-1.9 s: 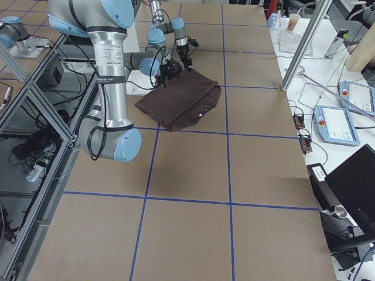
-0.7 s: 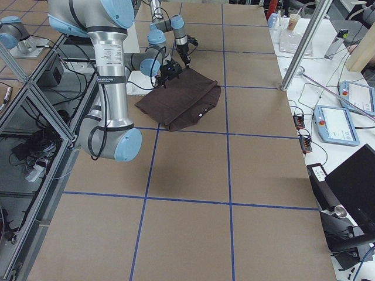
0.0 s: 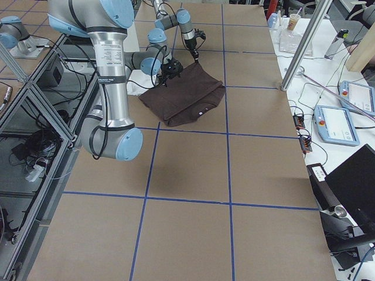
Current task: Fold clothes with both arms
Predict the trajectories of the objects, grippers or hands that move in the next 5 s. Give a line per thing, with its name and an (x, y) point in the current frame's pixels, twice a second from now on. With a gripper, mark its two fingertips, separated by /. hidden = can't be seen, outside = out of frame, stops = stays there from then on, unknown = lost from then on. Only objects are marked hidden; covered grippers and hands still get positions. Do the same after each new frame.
dark brown shirt: (183, 96) (200, 93) (210, 91) stops
robot's left gripper: (200, 62)/(200, 62) (232, 64)/(232, 64) (242, 64)/(244, 65) (226, 53)/(230, 54) (219, 47)/(222, 48) (218, 47)/(222, 48) (218, 48)/(221, 48) (217, 46)/(220, 46) (215, 45)/(218, 44) stops
robot's right gripper: (179, 77)/(167, 86) (182, 77)/(170, 86) (188, 73)/(176, 82) (190, 74)/(180, 83) (181, 84)/(176, 93) (174, 89)/(173, 97) (173, 91)/(174, 99) (173, 96)/(174, 104) (171, 107)/(174, 115) (182, 98)/(184, 106) (185, 92)/(180, 101)

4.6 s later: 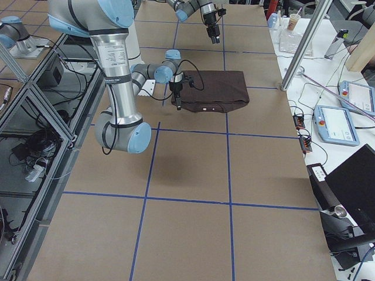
robot's left gripper: (214, 44)/(218, 44) (214, 44)/(218, 43) (214, 44)/(218, 43) (214, 43)/(218, 43) (214, 43)/(218, 42) (214, 43)/(218, 42) (214, 42)/(217, 41) (207, 45)/(212, 44) (185, 59)/(189, 61) (174, 67)/(178, 70) (173, 69)/(177, 72)
robot's right gripper: (184, 96)/(185, 104) (185, 91)/(178, 100) (181, 93)/(173, 100) (180, 97)/(172, 102) (179, 99)/(172, 104) (178, 101)/(173, 104) (176, 101)/(175, 102) (175, 98)/(175, 99) stops

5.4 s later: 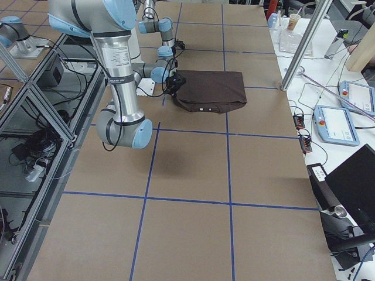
dark brown shirt: (209, 91) (209, 91) (209, 90) (206, 90) (206, 90) (210, 90) (215, 90) stops
robot's left gripper: (173, 70)/(176, 73) (173, 72)/(174, 72) (173, 68)/(173, 68) (172, 62)/(172, 62) (180, 57)/(180, 57) (202, 55)/(202, 55) (214, 57)/(214, 58) (233, 61)/(234, 62) (241, 52)/(245, 55) (226, 65)/(228, 67) (218, 77)/(218, 77)
robot's right gripper: (175, 97)/(175, 97) (175, 96)/(175, 97) (175, 95)/(174, 95) (171, 90)/(171, 90) (176, 84)/(175, 85) (196, 84)/(195, 84) (212, 86)/(212, 86) (238, 94)/(235, 95) (256, 91)/(248, 99) (251, 91)/(241, 101) (249, 90)/(239, 100)

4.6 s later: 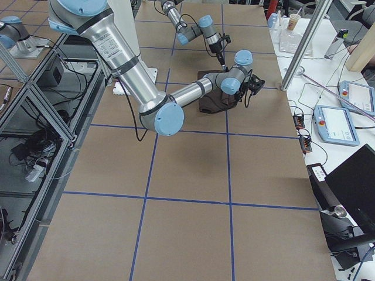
robot's left gripper: (224, 68)/(225, 70) (217, 78)/(217, 78) (219, 80)/(219, 80) (241, 77)/(241, 77) (251, 70)/(251, 70) (248, 64)/(248, 64) (246, 63)/(246, 63) (246, 62)/(246, 62) (245, 55)/(245, 55) (243, 34)/(243, 34) (235, 20)/(235, 20)
robot's right gripper: (250, 91)/(241, 101) (249, 89)/(239, 100) (248, 89)/(239, 100) (246, 89)/(236, 99) (240, 86)/(231, 97) (226, 87)/(220, 94) (226, 93)/(226, 93) (241, 99)/(241, 99) (257, 109)/(257, 109) (263, 137)/(263, 137) (258, 162)/(258, 162)

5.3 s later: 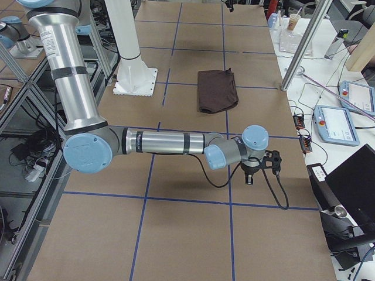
robot's left gripper: (231, 12)/(231, 13) outside/(226, 4) outside outside outside outside outside outside outside outside outside
robot's right gripper: (249, 177)/(249, 177) (230, 180)/(230, 192) (219, 170)/(221, 189) (220, 165)/(222, 184) (218, 164)/(220, 183) (214, 167)/(216, 186) stops

